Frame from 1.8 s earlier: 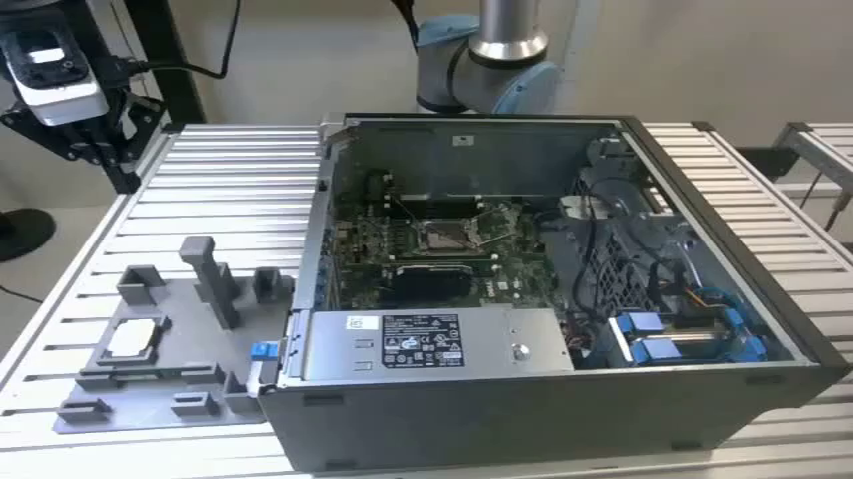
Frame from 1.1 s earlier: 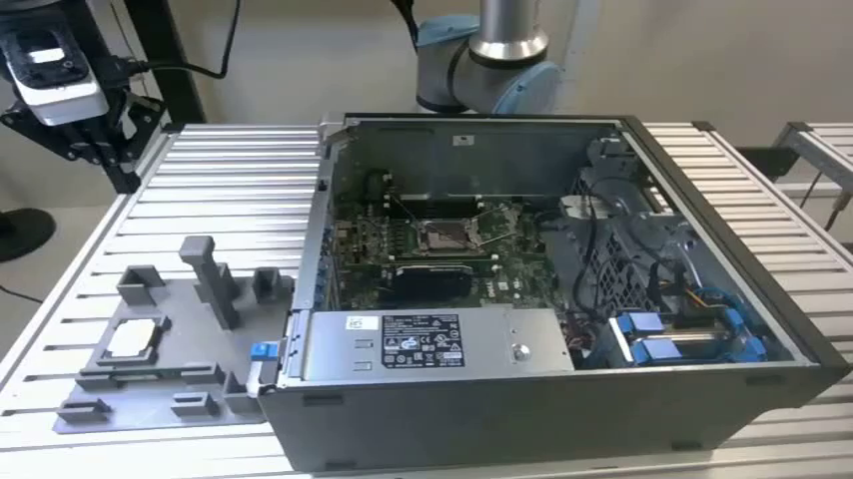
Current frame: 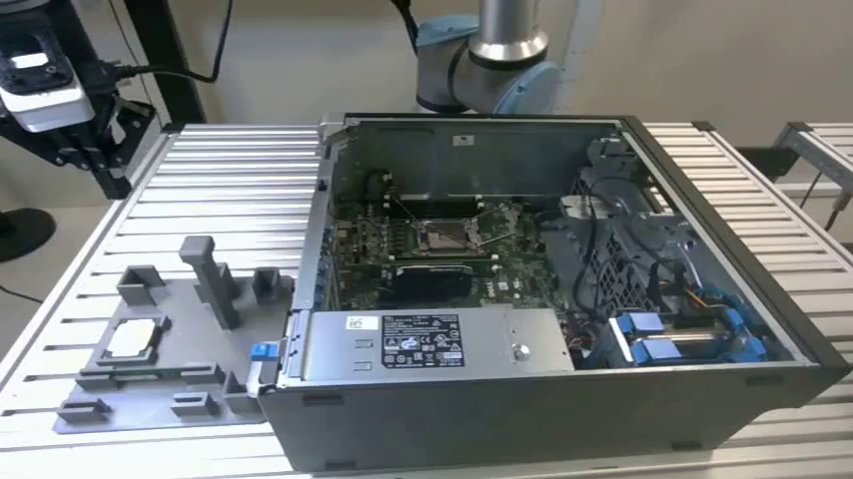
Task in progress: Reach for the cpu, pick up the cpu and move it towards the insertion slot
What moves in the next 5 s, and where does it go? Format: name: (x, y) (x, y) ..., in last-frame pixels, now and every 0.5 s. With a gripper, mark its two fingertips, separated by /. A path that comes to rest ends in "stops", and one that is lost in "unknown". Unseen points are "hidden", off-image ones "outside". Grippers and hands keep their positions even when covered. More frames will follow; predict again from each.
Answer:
gripper: (118, 189)/(118, 189) (106, 196)/(106, 196) (93, 198)/(93, 198) (86, 199)/(86, 199) (90, 198)/(80, 198) (127, 189)/(30, 189) (126, 189)/(29, 190) (127, 190)/(30, 191) (128, 194)/(32, 194) (130, 198)/(34, 199) (132, 203)/(37, 204)

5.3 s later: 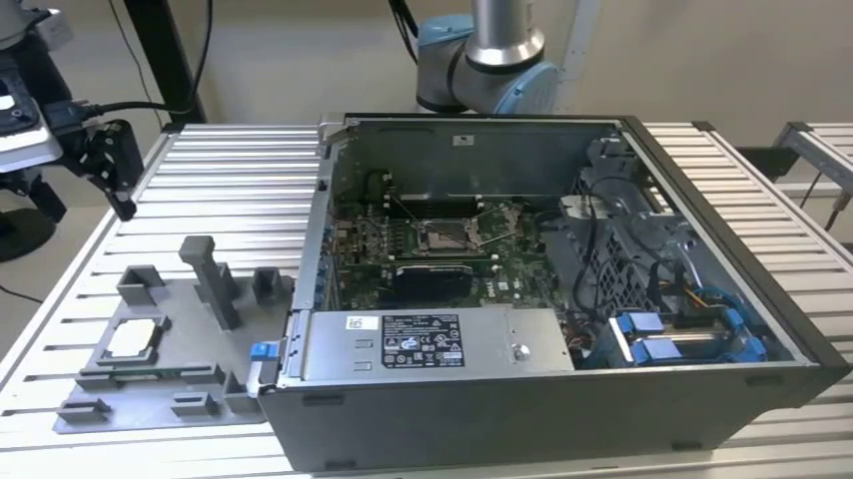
gripper: (133, 206)/(39, 207) (135, 211)/(43, 212) (138, 215)/(46, 217) (139, 219)/(48, 220) (141, 223)/(51, 224) (144, 227)/(54, 229) (146, 232)/(57, 233) (148, 236)/(60, 238) (151, 242)/(64, 243) (153, 248)/(68, 250) (156, 254)/(72, 255)

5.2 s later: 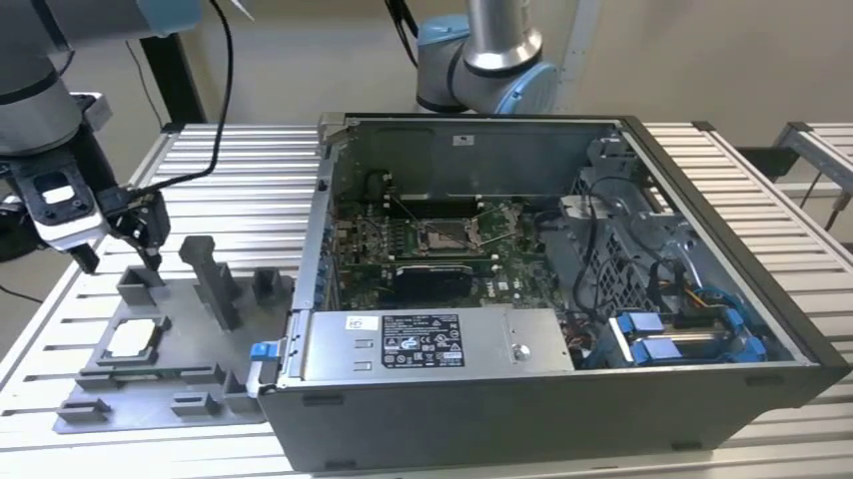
gripper: (157, 256)/(73, 257) (159, 261)/(76, 262) (160, 265)/(78, 266) (161, 265)/(78, 267) (161, 266)/(79, 267) (161, 267)/(80, 268) (163, 269)/(81, 270) (164, 272)/(83, 273) (165, 275)/(85, 276) (166, 277)/(86, 279) (163, 281)/(84, 283)

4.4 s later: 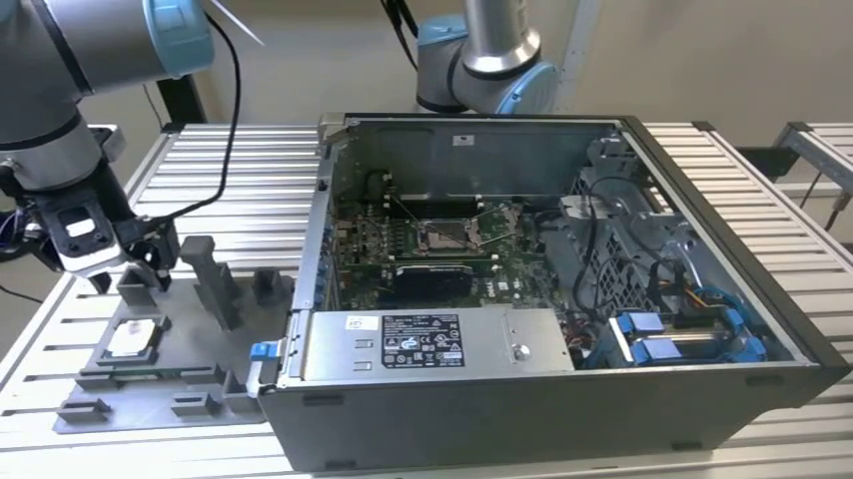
gripper: (166, 276)/(86, 278) (165, 280)/(85, 282) (159, 291)/(79, 293) (155, 306)/(72, 308) (155, 314)/(72, 316) (157, 318)/(76, 321) (159, 322)/(78, 325) (160, 325)/(79, 327) stops

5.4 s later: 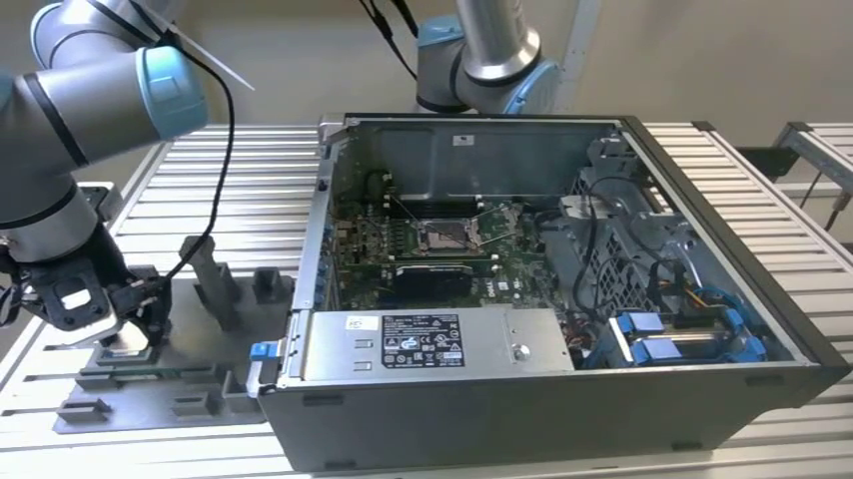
silver square CPU: (128, 338) (128, 338) (126, 335) (122, 330) (117, 322) (112, 316) (108, 311) (103, 305) (99, 301) (96, 297) (93, 293)
gripper: (127, 335)/(127, 335) (127, 335)/(127, 335) (125, 333)/(125, 333) (122, 328)/(122, 328) (117, 322)/(117, 322) (113, 316)/(113, 316) (109, 311)/(109, 311) (105, 305)/(105, 305) (102, 301)/(102, 301) (99, 296)/(99, 296) (96, 293)/(96, 293)

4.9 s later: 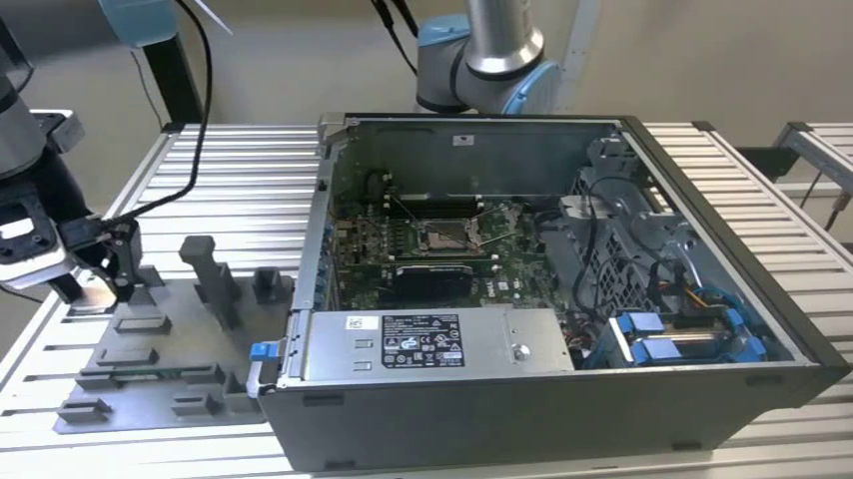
silver square CPU: (93, 294) (90, 290) (86, 286) (82, 281) (78, 278) (76, 275) (72, 270) (68, 265) (64, 260) (60, 256) (56, 253)
gripper: (97, 294)/(97, 294) (94, 290)/(94, 290) (91, 286)/(91, 286) (88, 281)/(88, 281) (85, 278)/(85, 278) (82, 274)/(82, 274) (79, 269)/(79, 269) (75, 264)/(75, 264) (72, 260)/(72, 260) (69, 255)/(69, 255) (65, 250)/(65, 250)

